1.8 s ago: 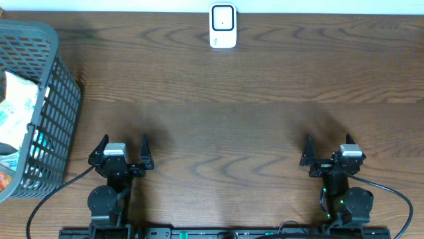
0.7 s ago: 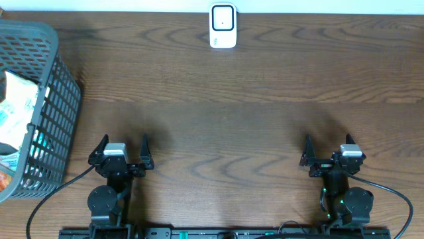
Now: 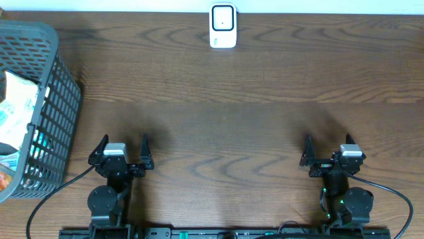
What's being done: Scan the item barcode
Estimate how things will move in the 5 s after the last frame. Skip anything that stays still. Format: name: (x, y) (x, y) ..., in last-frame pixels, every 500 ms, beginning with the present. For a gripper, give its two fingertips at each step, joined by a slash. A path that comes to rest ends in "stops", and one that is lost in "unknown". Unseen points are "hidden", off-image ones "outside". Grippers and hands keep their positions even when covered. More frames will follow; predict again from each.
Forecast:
large white snack bag: (13, 110) (13, 110) (13, 110) (13, 110) hidden hidden (13, 110) (13, 110) (13, 110) (13, 110) (10, 96)
robot's left gripper: (109, 135)/(145, 135) (123, 125)/(159, 135) (112, 93)/(154, 109) (129, 49)/(167, 73) (95, 34)/(134, 47) (75, 23)/(115, 31) outside/(9, 47) outside/(19, 97) (21, 117)/(52, 105) (15, 112)/(36, 108) (27, 110)/(29, 110)

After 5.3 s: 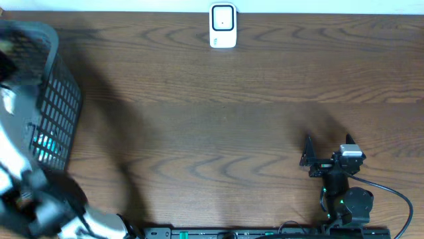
large white snack bag: (4, 76) (43, 40) (142, 32) (225, 67) (259, 101) (268, 97) stops
small teal and white pack: (44, 146) (44, 146) hidden (44, 146) (44, 146) (44, 146) (44, 146) (45, 147) (48, 149) (50, 150) (52, 151)
robot's left gripper: outside outside (163, 24)/(165, 24) (237, 65)/(238, 65) (251, 85)/(275, 81) (118, 35)/(145, 24) outside (8, 136)/(31, 112) (33, 150)/(57, 130) (40, 153)/(61, 137) (43, 155)/(63, 140)

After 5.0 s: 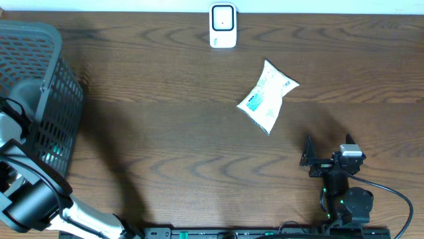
small teal and white pack: (52, 151) (63, 107) (75, 62) (86, 17) (201, 53) (231, 81) (241, 90) hidden (241, 92) stops
robot's left gripper: (43, 155)/(63, 140) (32, 136)/(38, 131) outside (95, 15)/(100, 12) (207, 53)/(213, 54) (230, 91)/(242, 94) (248, 106)/(267, 112) (269, 90)/(289, 100) (105, 14)/(148, 11) outside outside/(1, 122)

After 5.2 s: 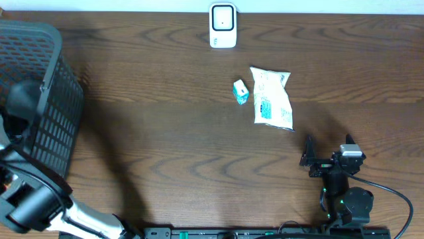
teal wipes packet: hidden hidden (7, 160) (13, 114) (66, 35) (190, 66) (214, 105) (223, 108) stops
robot's left gripper: outside/(15, 135) (5, 167)/(26, 144) (14, 159)/(15, 158) outside (99, 37)/(101, 37) (198, 77)/(199, 77) (208, 94)/(222, 97) (130, 34)/(156, 31) outside outside/(11, 131) outside/(16, 156)

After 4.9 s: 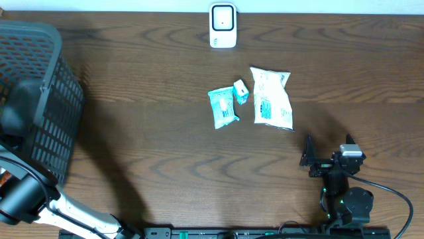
small orange pack: (6, 178) hidden hidden hidden (129, 37) hidden hidden (199, 87) stops
robot's left gripper: outside/(15, 156) (8, 186)/(24, 165) (16, 179)/(17, 178) outside (111, 37)/(113, 36) (190, 70)/(192, 70) (176, 80)/(198, 78) (6, 45)/(45, 25) outside (8, 162)/(25, 134) (16, 183)/(37, 152)

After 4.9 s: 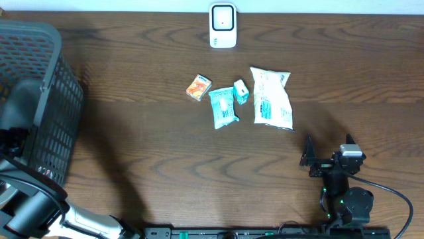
dark green box with round label: (42, 175) (42, 175) hidden (48, 165) (8, 119) (43, 46) (97, 60) (156, 96) (167, 103) stops
robot's left gripper: (16, 178)/(35, 147) (24, 187)/(46, 158) (38, 182)/(55, 160) (45, 168)/(56, 150) outside/(4, 100) outside/(10, 22) (145, 60)/(166, 58) (160, 93)/(181, 93) (145, 76)/(174, 76) (90, 65)/(130, 58) (90, 66)/(130, 59)
robot's right gripper: (308, 136)/(344, 135) (308, 136)/(344, 135) (308, 136)/(344, 135) (308, 136)/(344, 135) (308, 136)/(344, 135) (308, 136)/(344, 135) (308, 136)/(344, 135) (308, 136)/(344, 135) (308, 136)/(344, 135) (308, 135)/(345, 135) (302, 137)/(332, 125)

